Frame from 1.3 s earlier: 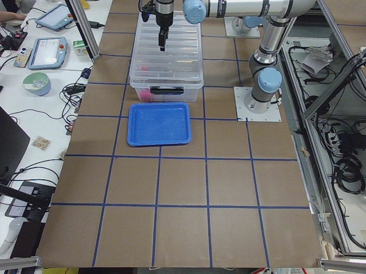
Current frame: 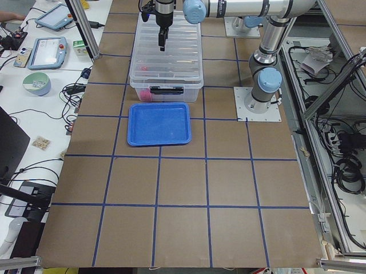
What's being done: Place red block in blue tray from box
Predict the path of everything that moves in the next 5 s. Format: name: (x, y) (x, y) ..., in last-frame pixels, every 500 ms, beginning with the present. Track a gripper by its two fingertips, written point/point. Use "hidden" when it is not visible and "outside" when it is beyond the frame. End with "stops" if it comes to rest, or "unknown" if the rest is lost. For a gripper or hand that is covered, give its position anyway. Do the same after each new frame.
clear plastic box lid: (168, 46) (168, 39) (169, 33) (169, 26) stops
robot's left gripper: (163, 51)/(166, 40) (163, 51)/(166, 40) (163, 51)/(166, 40) (163, 51)/(166, 40) (163, 51)/(166, 40) (162, 54)/(164, 43) (165, 70)/(160, 60) (169, 82)/(162, 73) (171, 88)/(163, 79) (171, 91)/(162, 83) (169, 92)/(163, 86)
robot's right gripper: (175, 9)/(175, 1) (175, 15)/(175, 6) (174, 10)/(174, 0) outside outside outside outside stops

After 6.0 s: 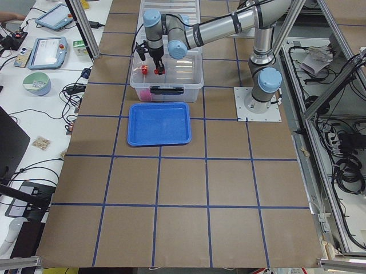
clear plastic box lid: (169, 24) (169, 24) (169, 24) (169, 24) (169, 24) (169, 24) (169, 24) (169, 24) (169, 24) (169, 26) (169, 31)
red block: (158, 71) (158, 82) (156, 92) (152, 113) (150, 123) stops
robot's left gripper: (160, 73)/(159, 69) (157, 69)/(156, 64) (156, 96)/(156, 90) (150, 119)/(150, 114) (150, 127)/(151, 119) (152, 112)/(153, 98) (156, 70)/(157, 58) (166, 47)/(167, 36) stops
robot's right gripper: outside outside outside outside outside outside outside outside outside outside (175, 1)/outside

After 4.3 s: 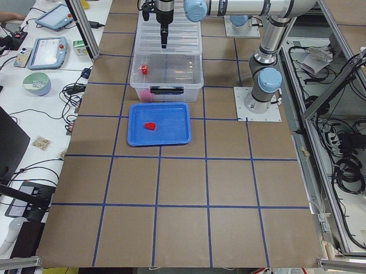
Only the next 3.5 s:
clear plastic box lid: (169, 24) (169, 30) (169, 35) (168, 41) stops
robot's right gripper: outside outside (174, 6)/outside (174, 10)/(174, 3) outside outside stops

